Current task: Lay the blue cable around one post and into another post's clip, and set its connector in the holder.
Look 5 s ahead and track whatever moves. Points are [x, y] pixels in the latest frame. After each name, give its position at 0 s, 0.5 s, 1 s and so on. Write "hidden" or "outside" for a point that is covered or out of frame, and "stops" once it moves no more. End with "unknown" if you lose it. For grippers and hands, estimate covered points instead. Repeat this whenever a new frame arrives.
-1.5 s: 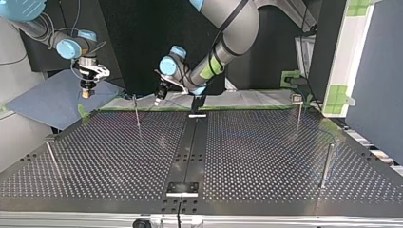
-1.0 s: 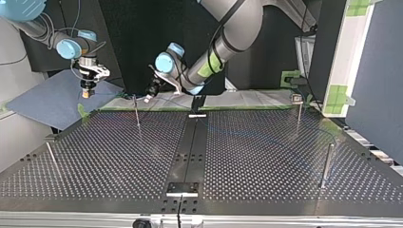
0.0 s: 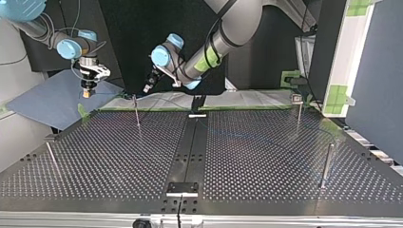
robot's left gripper: [147, 88] [147, 87] [147, 87] [147, 88] [148, 91] [148, 97] [152, 103] [156, 105] [171, 114] [190, 124] [206, 116]

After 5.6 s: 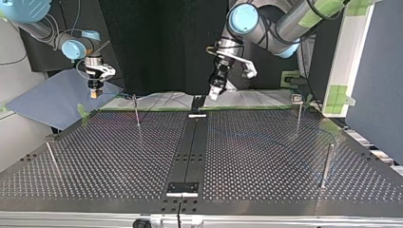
blue cable: [238, 133] [239, 134] [239, 134] [239, 134] [239, 134] [238, 134] [236, 134] [234, 135] [232, 135] [225, 132] [213, 123]
robot's left gripper: [212, 96] [217, 82] [219, 67] [224, 46] [216, 49] [214, 56] stops
robot's right gripper: [97, 94] [98, 94] [99, 94] [98, 95] [98, 95] [94, 99] [96, 103] [99, 100] [94, 104] [73, 118] [43, 121]

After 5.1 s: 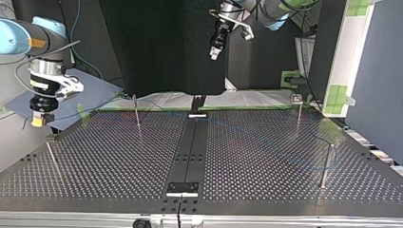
robot's right gripper: [43, 119] [55, 112] [51, 121] [56, 128] [56, 131] [52, 130] [55, 131] [56, 133] [53, 130] [52, 132] [49, 130]

